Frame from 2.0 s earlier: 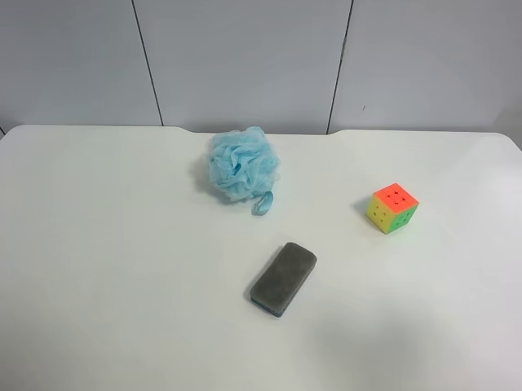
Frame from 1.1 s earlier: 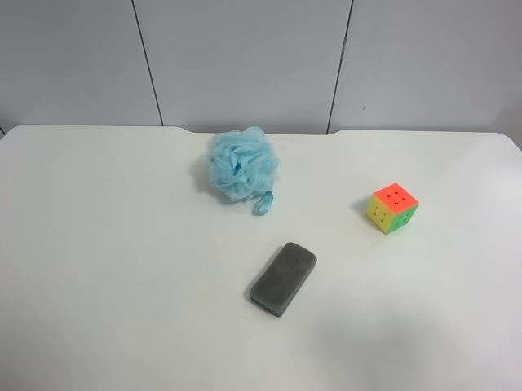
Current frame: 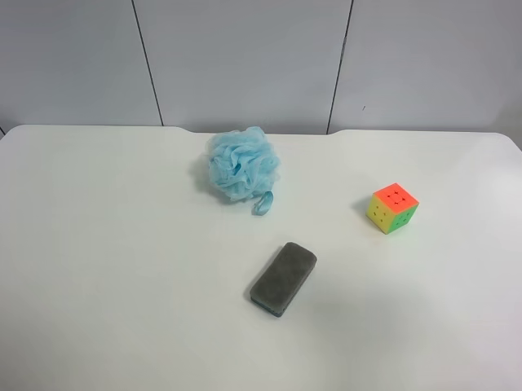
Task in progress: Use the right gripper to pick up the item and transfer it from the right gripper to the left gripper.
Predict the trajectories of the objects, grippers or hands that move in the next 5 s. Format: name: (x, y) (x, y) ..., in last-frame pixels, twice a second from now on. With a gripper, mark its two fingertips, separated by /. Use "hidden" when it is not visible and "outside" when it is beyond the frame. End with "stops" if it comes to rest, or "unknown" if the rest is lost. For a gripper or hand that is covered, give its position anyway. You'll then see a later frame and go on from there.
multicolored puzzle cube: (392, 209) (392, 209) (392, 209) (392, 209) (392, 209) (392, 209) (390, 210) (389, 199) (366, 182) (318, 178) (269, 188)
right gripper: outside (439, 173)/(515, 156) (406, 180)/(466, 161) (379, 203)/(428, 184) (369, 215)/(411, 195) (371, 216)/(406, 198) (374, 215)/(403, 201) (375, 202)/(402, 190) (350, 187)/(379, 172) (302, 186)/(333, 167) (256, 198)/(288, 177)

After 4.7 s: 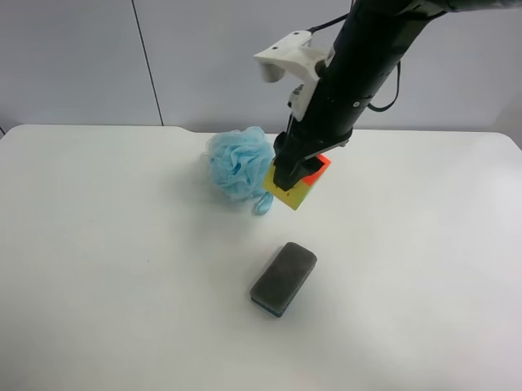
multicolored puzzle cube: (297, 176) (247, 197) (211, 209) (186, 214) (164, 210) (139, 204) (114, 203) (97, 194) (91, 191) stops
left gripper: outside outside outside outside (110, 166)/(51, 202) (114, 164)/(55, 205) (115, 161)/(57, 209) (112, 157)/(52, 212) (108, 159)/(55, 208) (102, 166)/(65, 200) (102, 166)/(67, 197)
right gripper: (281, 185)/(313, 165) (236, 209)/(268, 186) (202, 225)/(235, 199) (175, 236)/(213, 205) (151, 238)/(193, 203) (125, 237)/(171, 199) (99, 239)/(150, 199) (79, 227)/(136, 189) (70, 231)/(134, 201) (65, 253)/(146, 243) (152, 260)/(248, 252)

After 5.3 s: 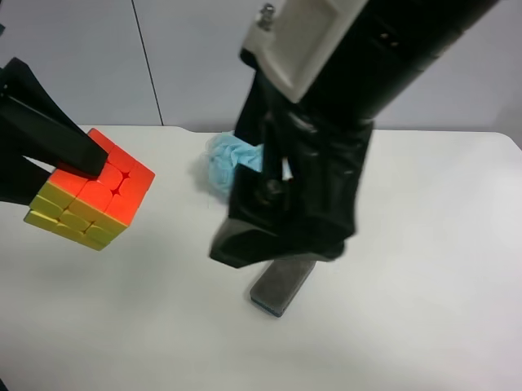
multicolored puzzle cube: (90, 189) (90, 189) (90, 189) (90, 189) (90, 189) (94, 177) (97, 171) (98, 183) (102, 197) (107, 209) (108, 211)
left gripper: (103, 165)/(68, 195) (103, 165)/(68, 195) (103, 165)/(69, 195) (103, 165)/(69, 195) (103, 165)/(69, 195) (106, 157)/(72, 183) (108, 155)/(76, 176) (111, 178)/(81, 185) (115, 199)/(88, 197) (120, 210)/(81, 202) (94, 193)/(37, 177)

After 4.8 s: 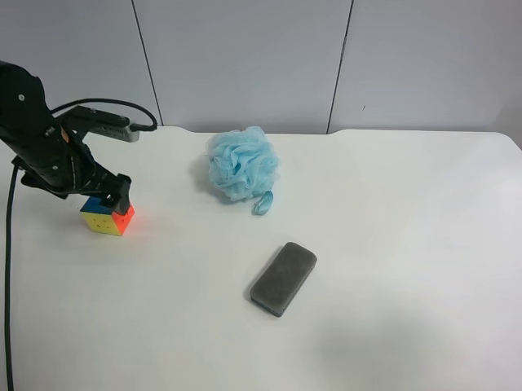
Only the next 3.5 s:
left gripper: (122, 212)/(64, 196) (55, 168)/(0, 151) outside outside outside outside outside outside

